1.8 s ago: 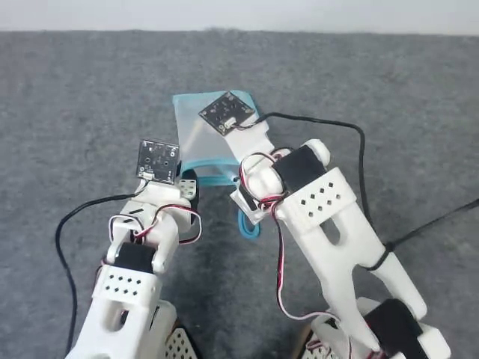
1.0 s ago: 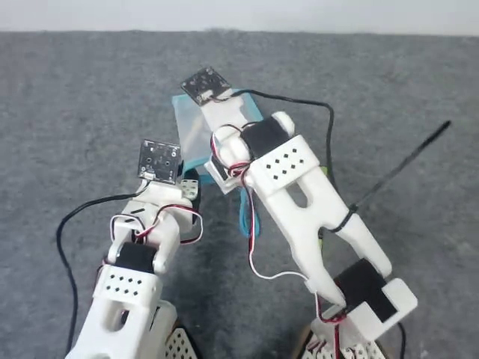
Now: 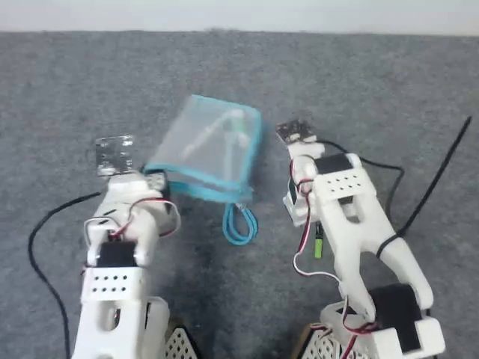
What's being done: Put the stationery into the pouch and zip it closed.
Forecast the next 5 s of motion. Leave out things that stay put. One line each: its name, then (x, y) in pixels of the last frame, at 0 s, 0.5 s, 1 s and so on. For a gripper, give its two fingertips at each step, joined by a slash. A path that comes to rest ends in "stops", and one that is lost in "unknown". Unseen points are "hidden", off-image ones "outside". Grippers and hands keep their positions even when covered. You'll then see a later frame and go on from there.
blue mesh zipper pouch: (212, 150) (207, 145) (203, 141) (203, 141) (211, 141) (221, 142) (238, 147) (228, 139) (235, 145) (232, 144) (231, 144)
green and black marker: (321, 212) (319, 213) (321, 209) (337, 182) (298, 202) (267, 210) (271, 176) (259, 151) (244, 140) stops
light blue pen: (230, 150) (225, 140) (222, 132) (222, 132) (228, 132) (234, 132) hidden (241, 129) (252, 135) stops
green and white glue stick: (239, 128) (228, 120) (219, 113) (219, 113) (226, 113) (231, 113) hidden (236, 111) (248, 116) stops
pink and yellow pen: (206, 135) (195, 131) (187, 129) (187, 129) (195, 129) (206, 131) (228, 136) (210, 131) (215, 132) (212, 131) (211, 130)
left gripper: (147, 166)/(155, 169) (152, 165)/(160, 169) (156, 165)/(164, 169) (156, 165)/(164, 169) (170, 166)/(177, 170) (184, 169)/(191, 173) (204, 178)/(210, 181) (204, 174)/(210, 177) (202, 177)/(209, 179) (192, 173)/(199, 176) (188, 171)/(195, 174)
right gripper: (296, 180)/(316, 174) (302, 191)/(322, 185) (311, 197)/(329, 191) (332, 177)/(341, 176) (290, 197)/(298, 193) (258, 206)/(265, 200) (263, 169)/(272, 164) (251, 147)/(263, 141) (254, 143)/(271, 137) (277, 171)/(294, 165) (289, 187)/(307, 182)

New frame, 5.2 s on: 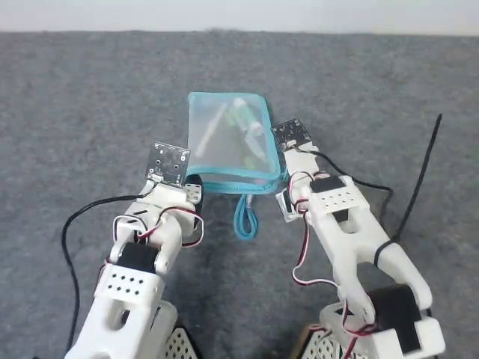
blue mesh zipper pouch: (231, 144) (231, 144) (231, 144) (228, 141) (226, 139) stops
green and black marker: (240, 140) (240, 140) (240, 140) hidden hidden hidden hidden (233, 133) stops
small pink-white eraser: hidden hidden (275, 194) hidden hidden hidden hidden (214, 133) stops
light blue pen: (250, 135) (250, 135) (250, 135) hidden hidden hidden hidden (239, 129) stops
green and white glue stick: (248, 117) (248, 117) (248, 117) hidden hidden hidden hidden (234, 111) stops
pink and yellow pen: (211, 130) (211, 130) (211, 130) (208, 130) (205, 130) (203, 130) (200, 128) stops
left gripper: (188, 171)/(195, 174) (188, 171)/(195, 174) (188, 171)/(195, 174) (195, 172)/(202, 175) (203, 173)/(209, 176) (208, 171)/(214, 174) (198, 171)/(204, 174) (190, 171)/(197, 174) stops
right gripper: (291, 190)/(308, 185) (296, 190)/(307, 186) (273, 203)/(284, 197) (255, 181)/(267, 175) (237, 159)/(249, 153) (222, 141)/(238, 133) (253, 145)/(271, 137) (278, 166)/(295, 158) (269, 194)/(288, 186) (260, 202)/(275, 194) (278, 209)/(287, 203)

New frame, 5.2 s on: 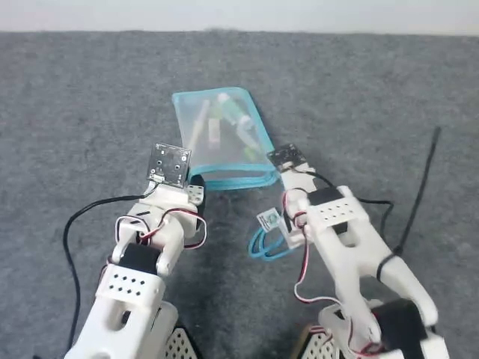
blue mesh zipper pouch: (224, 140) (224, 140) (224, 140) (224, 140) (224, 140) (226, 139) (232, 143) (240, 150) (245, 155) stops
green and black marker: (233, 133) (233, 133) (233, 133) (233, 133) (233, 133) (234, 133) (241, 135) (252, 143) (259, 148) stops
small pink-white eraser: (214, 133) (214, 133) (214, 133) (214, 133) (214, 133) (215, 132) (223, 133) (235, 139) (242, 142) stops
light blue pen: (239, 129) (239, 129) (239, 129) (239, 129) (240, 128) (241, 128) (249, 131) (261, 141) (268, 147) stops
green and white glue stick: (234, 111) (234, 111) (234, 111) (234, 111) (234, 111) (237, 111) (249, 115) (266, 126) (275, 132) stops
pink and yellow pen: (198, 127) (198, 127) (198, 127) (198, 127) (198, 127) (199, 127) (209, 128) (222, 132) (230, 135) stops
right gripper: (287, 213)/(295, 208) (287, 210)/(297, 203) (286, 207)/(298, 199) (285, 203)/(300, 194) (269, 184)/(287, 175) (275, 173)/(288, 166) (266, 184)/(279, 176) (263, 199)/(288, 183) (266, 202)/(301, 174) (270, 193)/(304, 153) (267, 193)/(290, 165)

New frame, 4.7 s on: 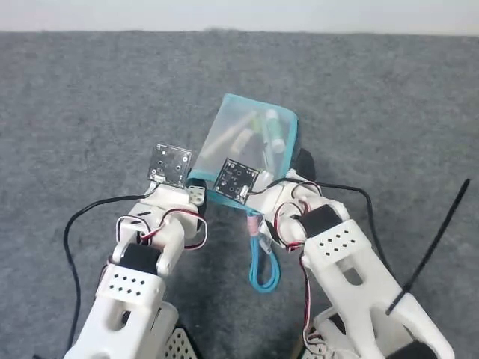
blue mesh zipper pouch: (245, 155) (244, 153) (241, 149) (225, 134) (215, 130) (208, 137) (209, 146) (209, 146) (209, 146) (209, 146) (210, 140)
green and black marker: (258, 147) (257, 146) (254, 145) (232, 127) (221, 123) (215, 130) (215, 135) (215, 135) (215, 135) (215, 135) (214, 128)
small pink-white eraser: (242, 141) (240, 141) (237, 140) (214, 128) (203, 124) (196, 127) (197, 135) (197, 135) (197, 135) (197, 135) (196, 129)
light blue pen: (267, 146) (266, 144) (263, 143) (238, 123) (228, 119) (222, 124) (222, 129) (222, 129) (222, 129) (222, 129) (222, 124)
green and white glue stick: (275, 131) (274, 130) (271, 130) (237, 107) (226, 103) (223, 108) stops
pink and yellow pen: (229, 135) (228, 134) (225, 133) (199, 125) (188, 122) (183, 126) (186, 133) (186, 133) (186, 133) (186, 133) (184, 130)
left gripper: (189, 176)/(195, 179) (189, 176)/(195, 179) (187, 173)/(193, 176) (186, 169)/(201, 171) (190, 173)/(228, 183) (194, 180)/(238, 191) (176, 181)/(212, 186) (149, 182)/(166, 185) (149, 180)/(166, 182) (149, 180)/(166, 182) (155, 184)/(181, 189)
right gripper: (269, 191)/(302, 148) (266, 194)/(282, 176) (264, 188)/(274, 180) (265, 161)/(273, 155) (256, 158)/(265, 152) (246, 172)/(255, 165) (241, 189)/(253, 181) (225, 205)/(241, 194) (216, 204)/(234, 193) (221, 199)/(232, 191) (250, 175)/(259, 169)

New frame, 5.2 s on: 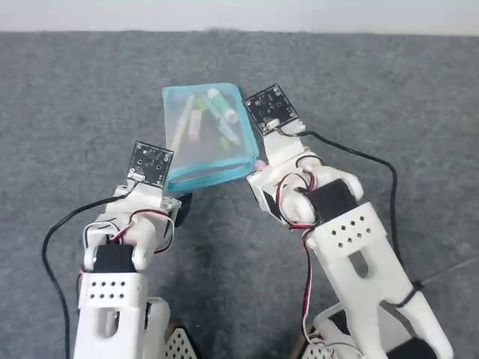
blue mesh zipper pouch: (210, 137) (213, 141) (214, 146) (216, 150) (218, 154) (216, 153) (217, 153) (213, 156) (225, 155) (234, 154) (230, 155)
green and black marker: (213, 125) (219, 131) (220, 133) (221, 135) (222, 137) (221, 138) (222, 140) (220, 143) (235, 144) (245, 145) (242, 146)
small pink-white eraser: (195, 126) (200, 129) (201, 132) (202, 135) (204, 137) (203, 138) (204, 138) (202, 139) (217, 138) (229, 138) (226, 138)
light blue pen: (222, 121) (228, 128) (229, 131) (230, 135) (231, 138) (231, 138) (232, 140) (231, 144) (244, 145) (254, 147) (251, 147)
green and white glue stick: (223, 105) (231, 115) (232, 117) (232, 119) (232, 121) (234, 124) (236, 127) (237, 131) (253, 133) (265, 134) (261, 135)
pink and yellow pen: (182, 127) (186, 131) (188, 135) (190, 138) (192, 141) (190, 141) (191, 141) (189, 141) (205, 139) (217, 138) (214, 139)
left gripper: (159, 187)/(192, 193) (153, 185)/(186, 189) (148, 183)/(187, 188) (144, 181)/(187, 187) (146, 183)/(189, 191) (150, 185)/(191, 192) (153, 182)/(190, 187) (163, 179)/(171, 182) (168, 175)/(177, 178) (170, 171)/(180, 173) (167, 170)/(177, 172)
right gripper: (257, 166)/(265, 161) (262, 169)/(270, 164) (260, 176)/(268, 171) (258, 183)/(267, 177) (257, 190)/(266, 185) (261, 188)/(269, 183) (264, 194)/(272, 188) (227, 233)/(234, 224) (228, 232)/(237, 216) (238, 229)/(253, 203) (251, 211)/(271, 177)

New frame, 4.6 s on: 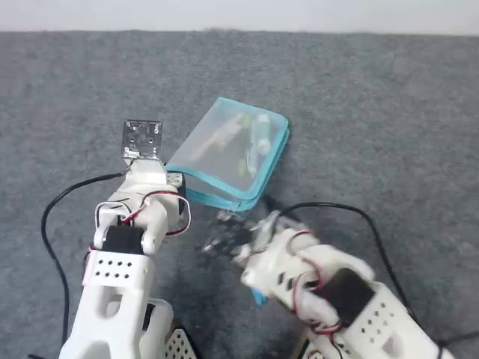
blue mesh zipper pouch: (232, 154) (230, 155) (228, 154) (227, 148) (226, 138) (224, 136) (225, 140) (230, 144) (232, 147) (224, 157) (257, 159)
green and black marker: (244, 145) (242, 146) (240, 146) (238, 146) (238, 145) hidden hidden hidden (244, 146) (242, 148) (267, 145)
small pink-white eraser: (228, 138) (225, 138) (224, 138) (223, 138) (222, 137) hidden hidden hidden (234, 134) (236, 131) (257, 130)
light blue pen: (253, 147) (251, 147) (249, 148) (249, 147) (249, 146) hidden hidden hidden (253, 151) (247, 155) (275, 149)
green and white glue stick: (263, 135) (261, 135) (259, 136) (259, 136) (260, 135) hidden (264, 140) (267, 137) (268, 138) (263, 143) (285, 134)
pink and yellow pen: (216, 138) (213, 139) (212, 140) (211, 139) (210, 135) (210, 134) (211, 138) (217, 136) (222, 130) (217, 132) (243, 139)
left gripper: (168, 170)/(177, 172) (167, 170)/(177, 172) (167, 170)/(177, 172) (160, 167)/(176, 168) (166, 166)/(192, 169) (196, 177)/(229, 190) (208, 181)/(229, 189) (189, 178)/(197, 179) (154, 174)/(163, 173) (146, 174)/(158, 172) (174, 181)/(206, 183)
right gripper: (248, 227)/(266, 196) (252, 207)/(273, 172) (246, 195)/(260, 170) (242, 184)/(250, 171) (246, 168)/(254, 161) (244, 167)/(252, 160) (242, 175)/(250, 168) (249, 181)/(257, 174) (272, 183)/(285, 175) (312, 181)/(344, 168) (313, 197)/(348, 186)

